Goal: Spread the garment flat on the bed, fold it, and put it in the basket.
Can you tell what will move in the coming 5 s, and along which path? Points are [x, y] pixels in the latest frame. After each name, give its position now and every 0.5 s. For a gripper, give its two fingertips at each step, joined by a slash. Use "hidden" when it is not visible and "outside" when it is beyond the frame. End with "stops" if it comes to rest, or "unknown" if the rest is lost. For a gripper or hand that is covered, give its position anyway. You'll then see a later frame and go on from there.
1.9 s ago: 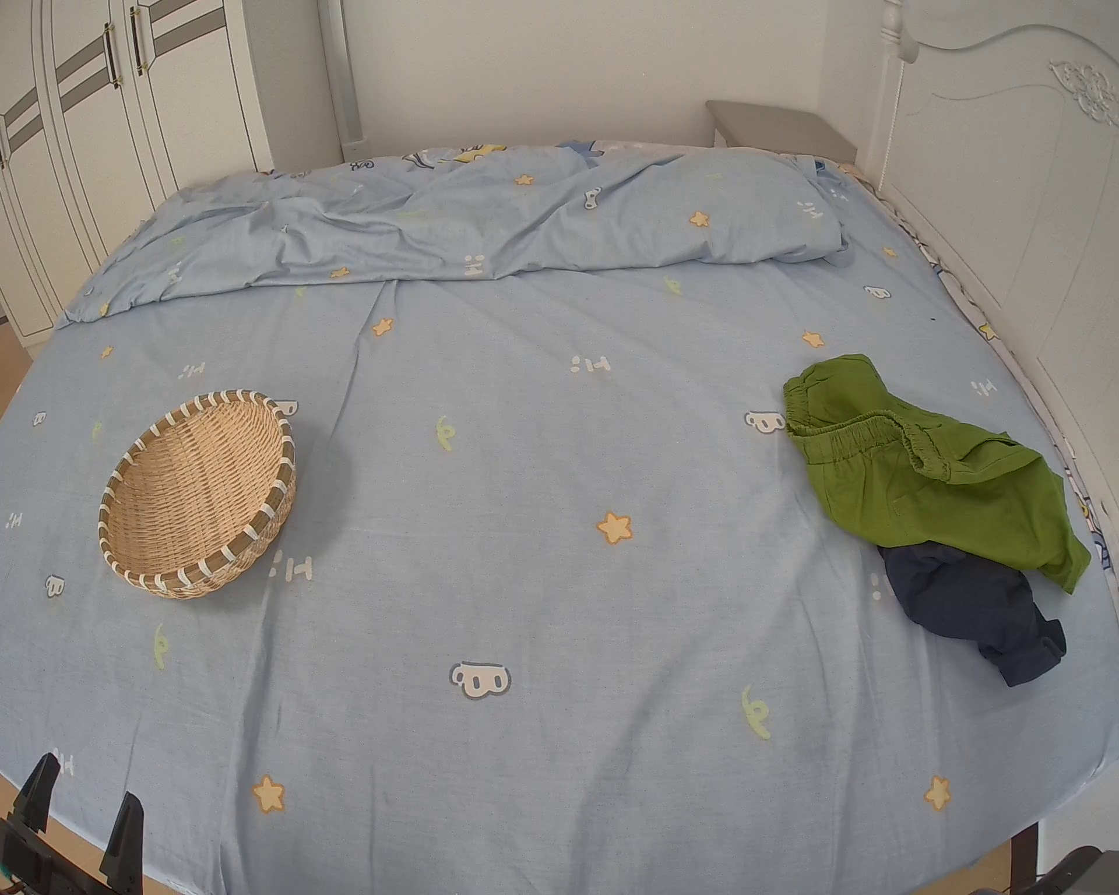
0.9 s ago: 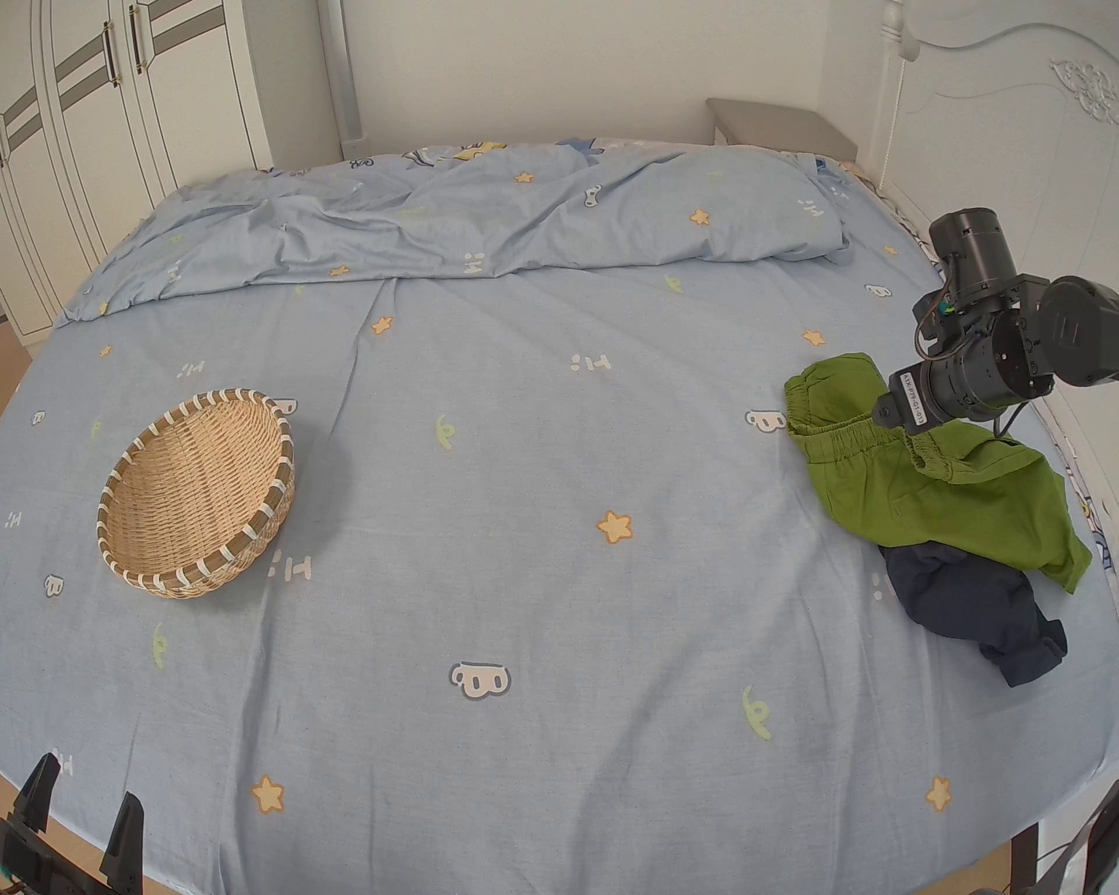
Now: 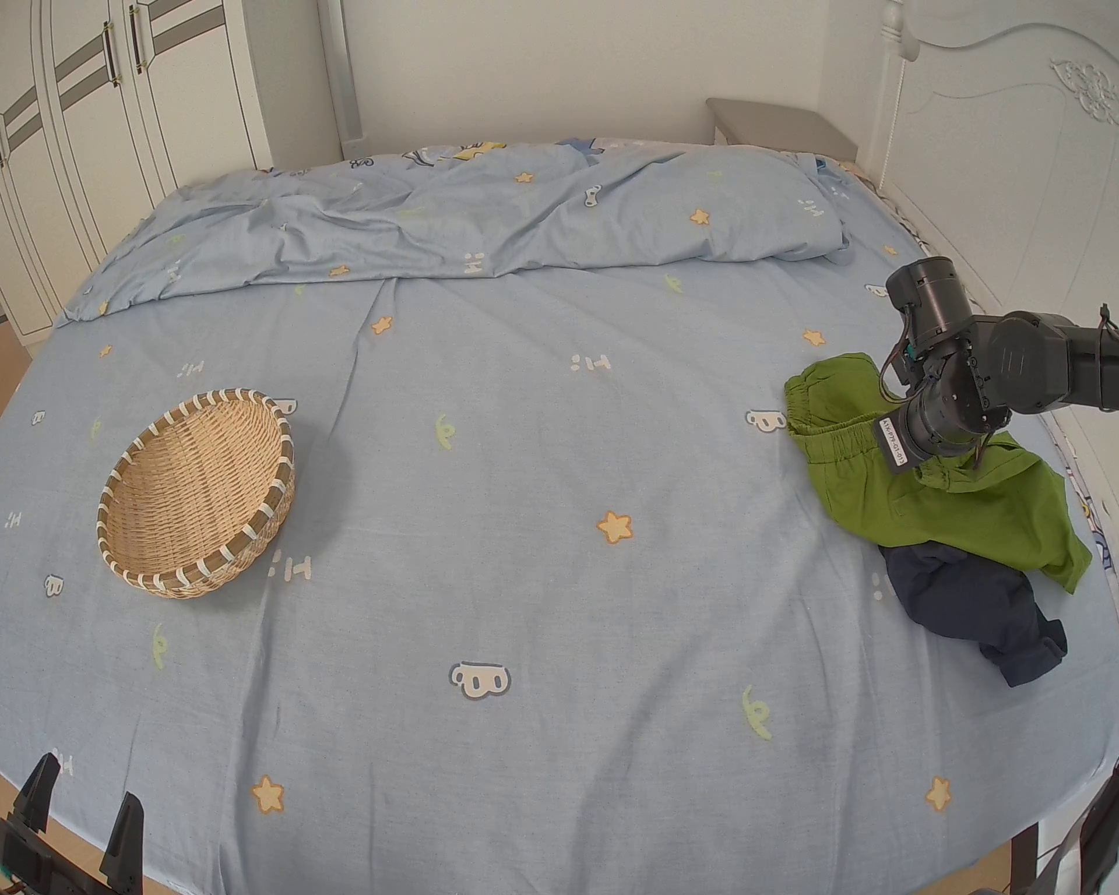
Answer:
green drawstring shorts: [930, 472] [930, 468] [930, 435] [835, 467] [755, 598] [740, 628] stops
dark navy garment: [958, 577] [958, 577] [955, 573] [931, 553] [917, 545] stops
robot's left gripper: [50, 750]/[127, 792] [50, 750]/[127, 792] [50, 750]/[127, 792] [50, 750]/[127, 792] [50, 750]/[127, 792] [50, 750]/[127, 792] [47, 746]/[131, 795] [34, 673]/[83, 746] [271, 686]/[326, 726] [478, 704]/[539, 716] [541, 784]/[601, 787]
robot's right gripper: [895, 445]/[918, 432] [903, 426]/[910, 422] [925, 343]/[934, 342] [750, 338]/[763, 343] [524, 659]/[579, 642] [508, 669]/[644, 631] [813, 464]/[875, 494] [843, 512]/[903, 529] [823, 581]/[888, 577] [808, 626]/[876, 609] [805, 639]/[873, 619]

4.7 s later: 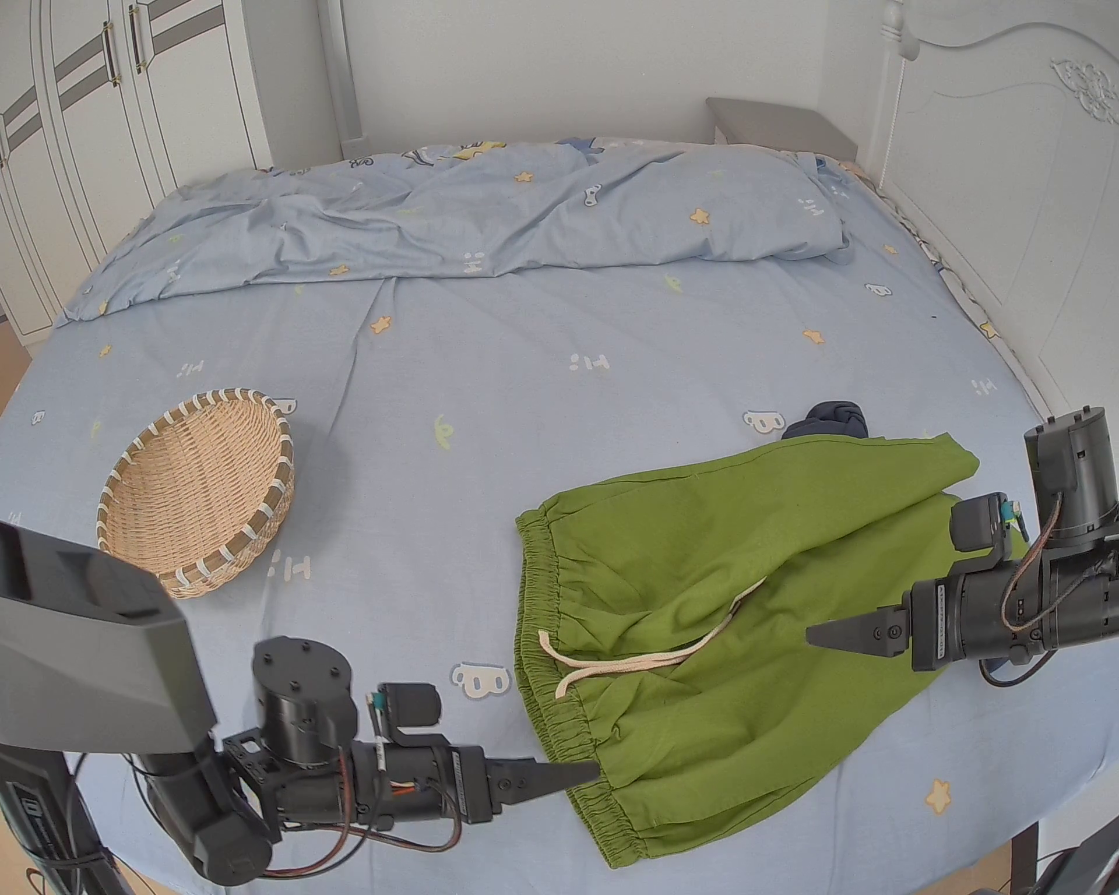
green drawstring shorts: [738, 628] [738, 628] [738, 628] [729, 614] [656, 594] [577, 626] [576, 626] [567, 623] stops
robot's left gripper: [527, 752]/[586, 759] [546, 764]/[608, 765] [568, 735]/[614, 731] [553, 680]/[559, 678] [401, 604]/[405, 598] [302, 656]/[306, 652] [306, 676]/[310, 674] [284, 632]/[288, 629] stops
robot's right gripper: [805, 635]/[873, 615] [804, 635]/[872, 616] [804, 634]/[872, 615] [808, 627]/[876, 611] [818, 616]/[884, 600] [825, 619]/[890, 602] [842, 621]/[896, 612] [831, 638]/[876, 626] [811, 671]/[847, 660] [807, 671]/[841, 661] [798, 678]/[826, 669]

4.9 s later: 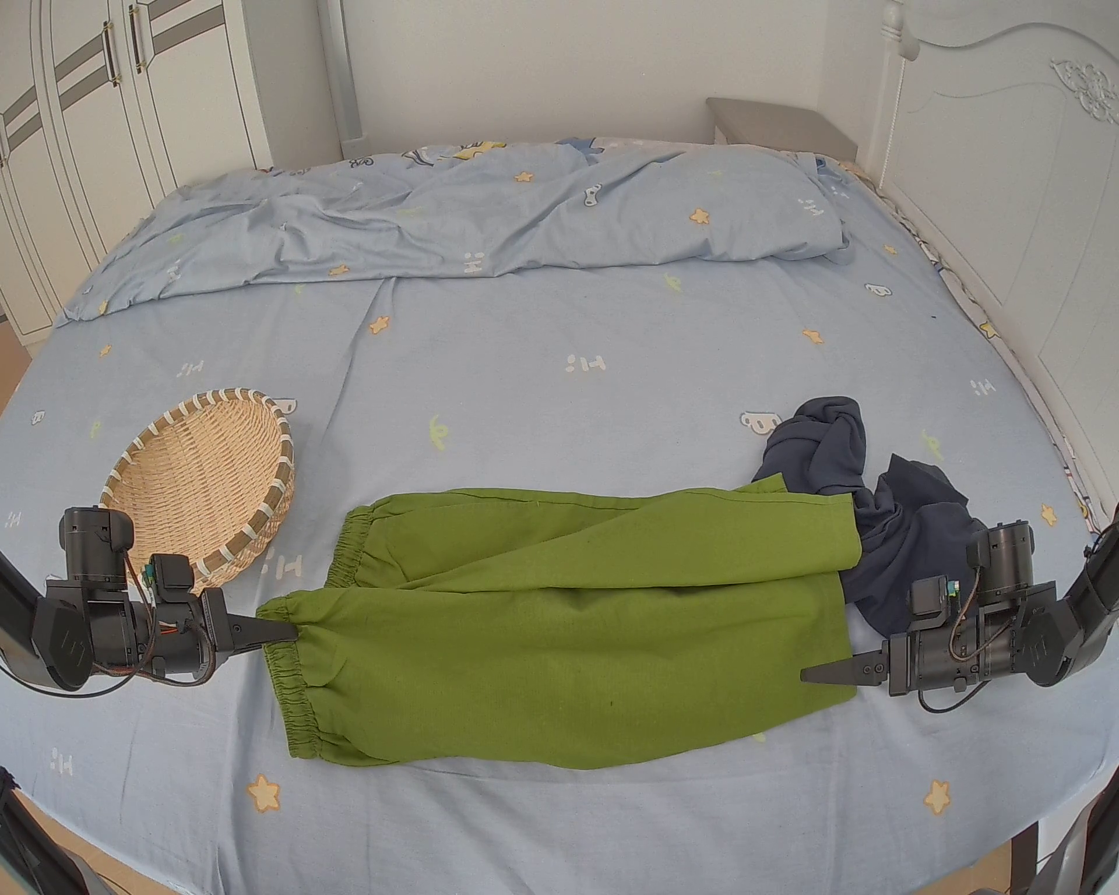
green drawstring shorts: [563, 622] [562, 622] [561, 623] [561, 624] [561, 624] [562, 624] [563, 624] [564, 625] [564, 628] [565, 638] [568, 655]
robot's left gripper: [284, 627]/[288, 624] [281, 625]/[285, 622] [281, 629]/[285, 626] [271, 643]/[295, 622] [276, 711]/[312, 693] [283, 709]/[320, 706] [280, 722]/[315, 714] [307, 724]/[343, 721] [320, 742]/[324, 741] [301, 751]/[304, 750] [315, 803]/[319, 802]
robot's right gripper: [797, 677]/[827, 668] [825, 673]/[828, 673] [827, 673]/[829, 673] [827, 672]/[829, 672] [828, 671]/[829, 671] [829, 668]/[831, 668] [831, 665]/[833, 665] [832, 664]/[834, 664] [835, 660]/[837, 660] [841, 687]/[842, 687] [853, 743]/[855, 743]

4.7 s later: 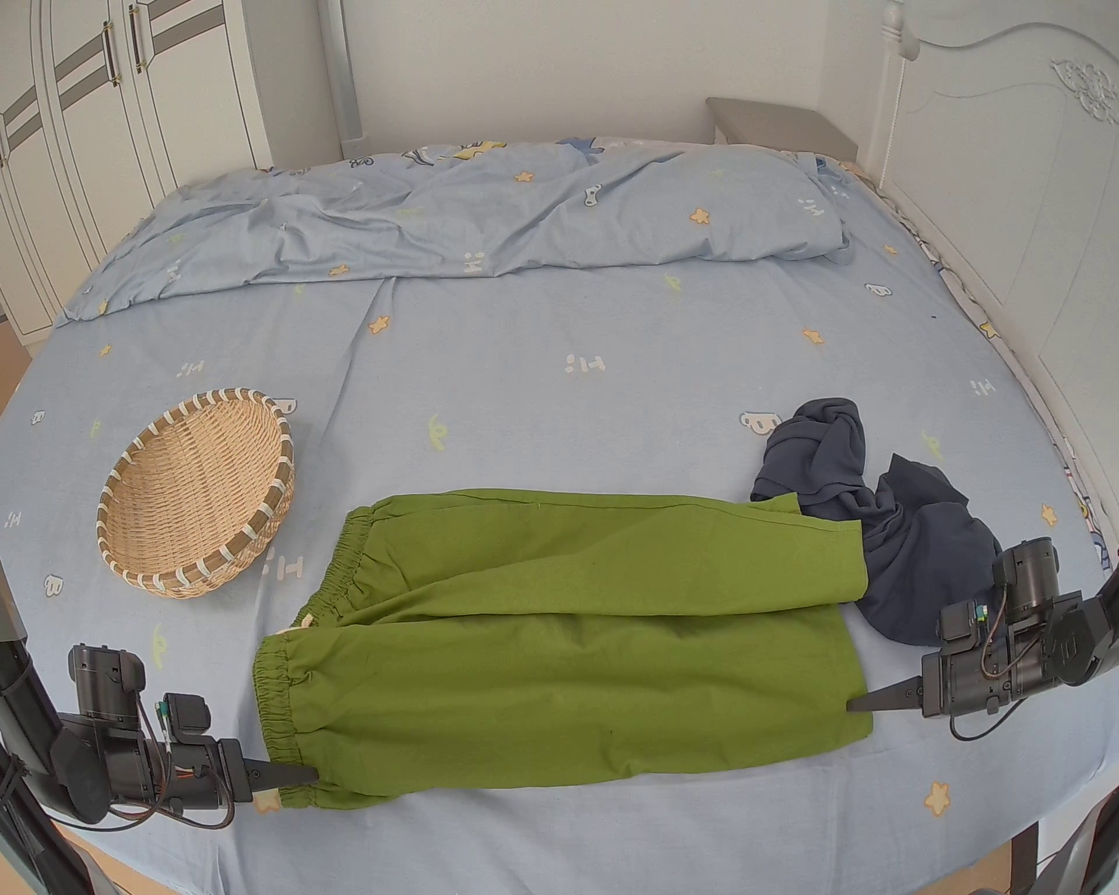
green drawstring shorts: [566, 643] [569, 663] [571, 683] [573, 703] [573, 713] stops
robot's left gripper: [305, 769]/[309, 768] [313, 806]/[318, 806] [287, 827]/[291, 828] [290, 856]/[295, 856] [290, 874]/[296, 875] [286, 872]/[295, 873] [264, 861]/[312, 870] [225, 728]/[270, 725] [279, 578]/[327, 555] [325, 564]/[372, 541] [319, 570]/[368, 548]
robot's right gripper: [844, 704]/[846, 705] [857, 756]/[858, 756] [863, 795]/[865, 795] [866, 815]/[869, 815] [869, 830]/[872, 829] [869, 835]/[872, 834] [845, 833]/[887, 823] [865, 770]/[905, 756] [870, 554]/[909, 546] [834, 511]/[874, 507] [831, 516]/[871, 513]

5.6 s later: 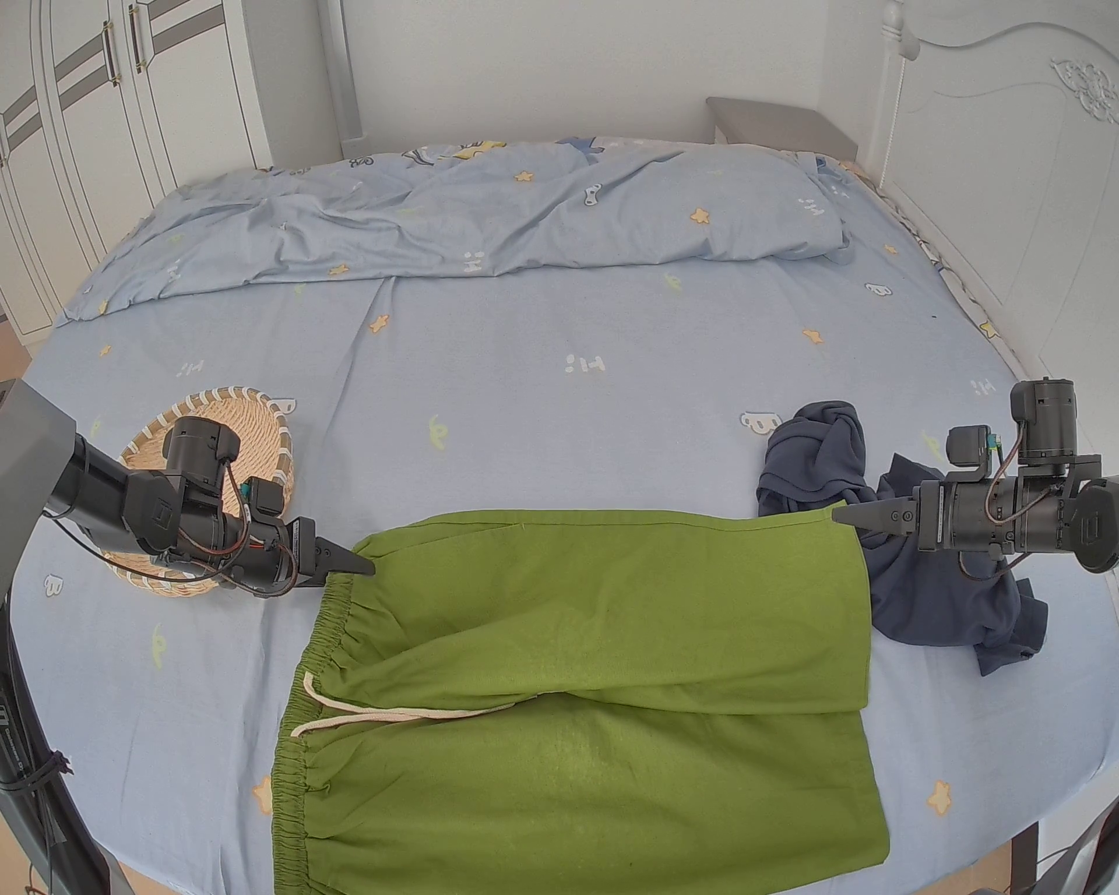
green drawstring shorts: [579, 717] [576, 715] [575, 715] [574, 711] [573, 706] [571, 699] [570, 679] [568, 664] [567, 675] stops
woven wicker basket: [196, 491] [190, 490] [189, 489] [186, 488] [183, 487] [178, 485] [170, 482] stops
robot's left gripper: [338, 576]/[370, 563] [339, 566]/[344, 564] [338, 567]/[344, 564] [337, 564]/[342, 562] [331, 567]/[337, 565] [311, 553]/[316, 550] [295, 537]/[300, 535] [289, 530]/[294, 528] [277, 529]/[316, 512] [279, 537]/[327, 516] [282, 537]/[331, 517]
robot's right gripper: [831, 517]/[871, 513] [830, 516]/[872, 514] [800, 515]/[845, 515] [780, 513]/[826, 514] [802, 511]/[805, 511] [783, 453]/[787, 454] [750, 418]/[754, 418] [745, 400]/[748, 401] [723, 397]/[758, 408] [731, 467]/[778, 483] [804, 484]/[850, 506]

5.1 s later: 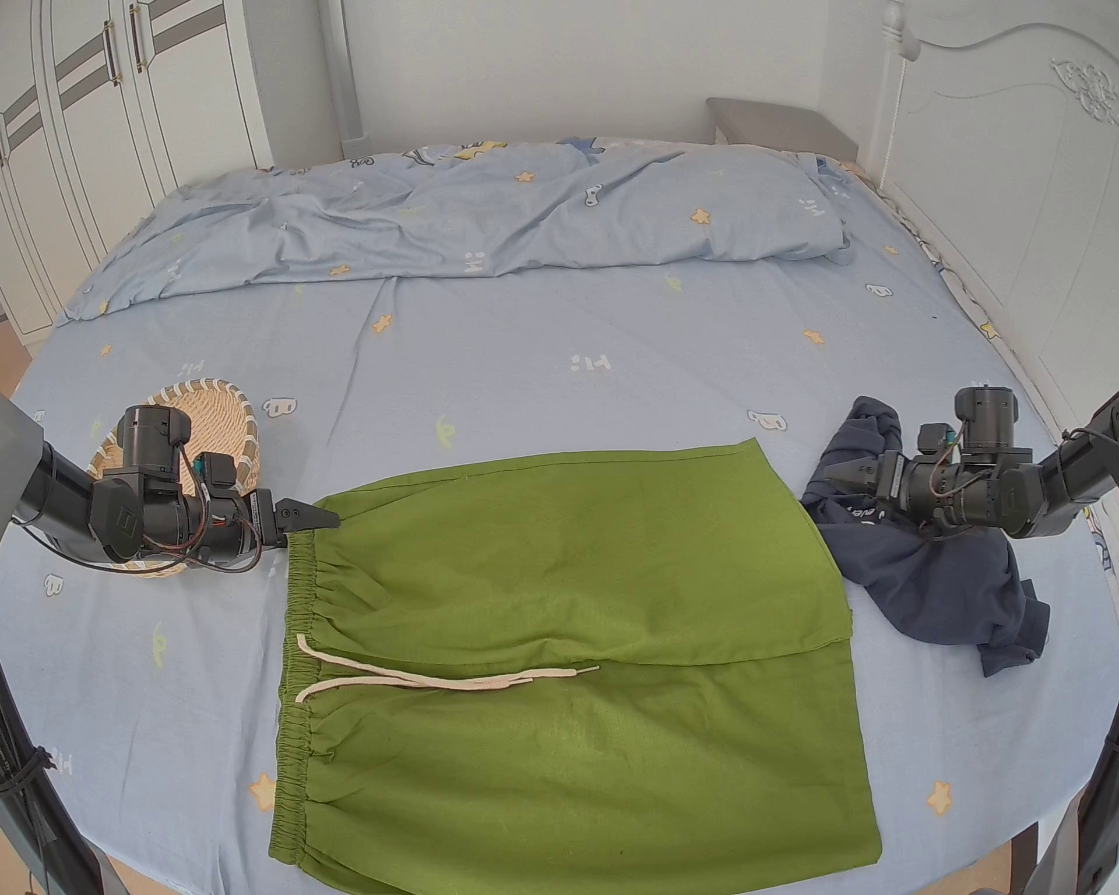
dark navy garment: [923, 540] [927, 538] [927, 538] [927, 538] [933, 532] [949, 516] [966, 504] stops
robot's left gripper: [282, 536]/[331, 516] [277, 531]/[326, 509] [275, 523]/[324, 501] [273, 519]/[322, 497] [273, 519]/[322, 497] [273, 519]/[322, 497] [274, 520]/[323, 498] [272, 517]/[321, 495] [270, 513]/[319, 491] [261, 602]/[309, 569] [267, 795]/[310, 778]
robot's right gripper: [828, 480]/[872, 504] [934, 469]/[971, 501] [953, 437]/[988, 470] [888, 539]/[952, 528] [872, 573]/[937, 559] [935, 537]/[993, 536] [997, 506]/[1046, 516] [1023, 495]/[1069, 510] [1016, 448]/[1054, 473] [951, 562]/[982, 581] [904, 755]/[934, 755]

